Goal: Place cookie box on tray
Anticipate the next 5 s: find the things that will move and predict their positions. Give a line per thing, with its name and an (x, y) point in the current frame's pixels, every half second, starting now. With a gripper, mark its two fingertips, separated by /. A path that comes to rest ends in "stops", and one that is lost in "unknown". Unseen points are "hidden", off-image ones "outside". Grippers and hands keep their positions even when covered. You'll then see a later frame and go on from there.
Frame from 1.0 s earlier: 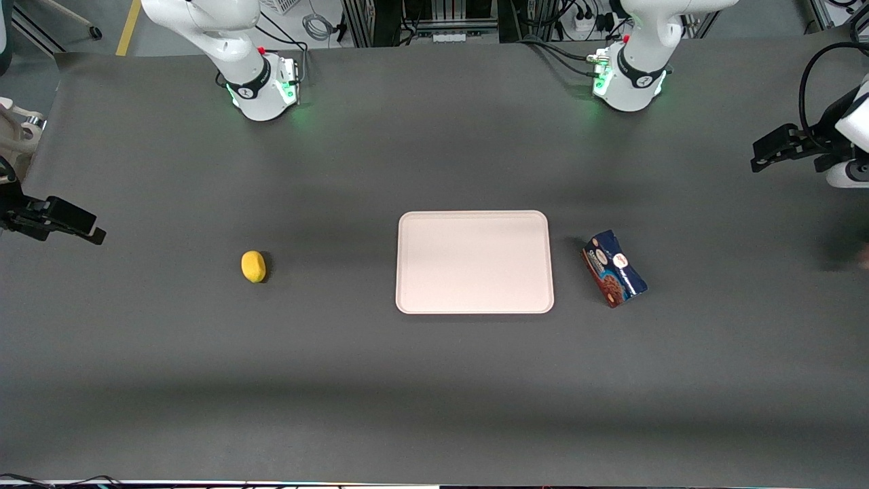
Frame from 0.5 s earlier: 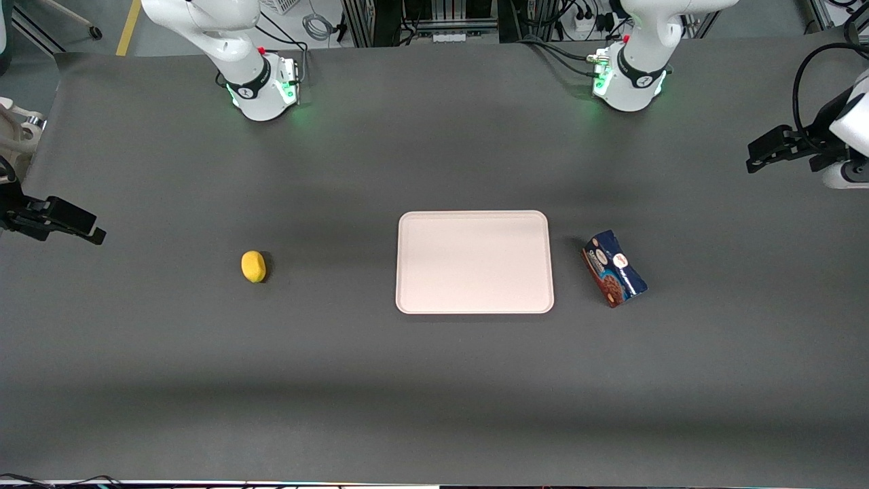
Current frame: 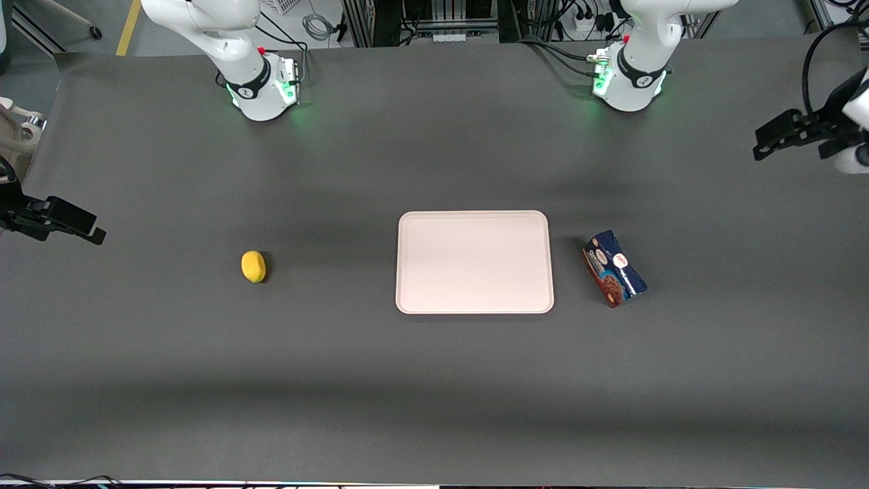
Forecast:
blue cookie box: (615, 268) (615, 268) (615, 268) (615, 268) (615, 268) (620, 269) (653, 258) (670, 176) (547, 234) (538, 249) (536, 255)
right gripper: (754, 149)/(756, 160) (717, 136)/(721, 147) (656, 217)/(660, 228) (612, 257)/(618, 267) (606, 257)/(614, 271) (611, 257)/(620, 271) (645, 248)/(655, 264) (653, 157)/(664, 179) (543, 225)/(545, 241) (534, 242)/(535, 257) (535, 246)/(536, 262)

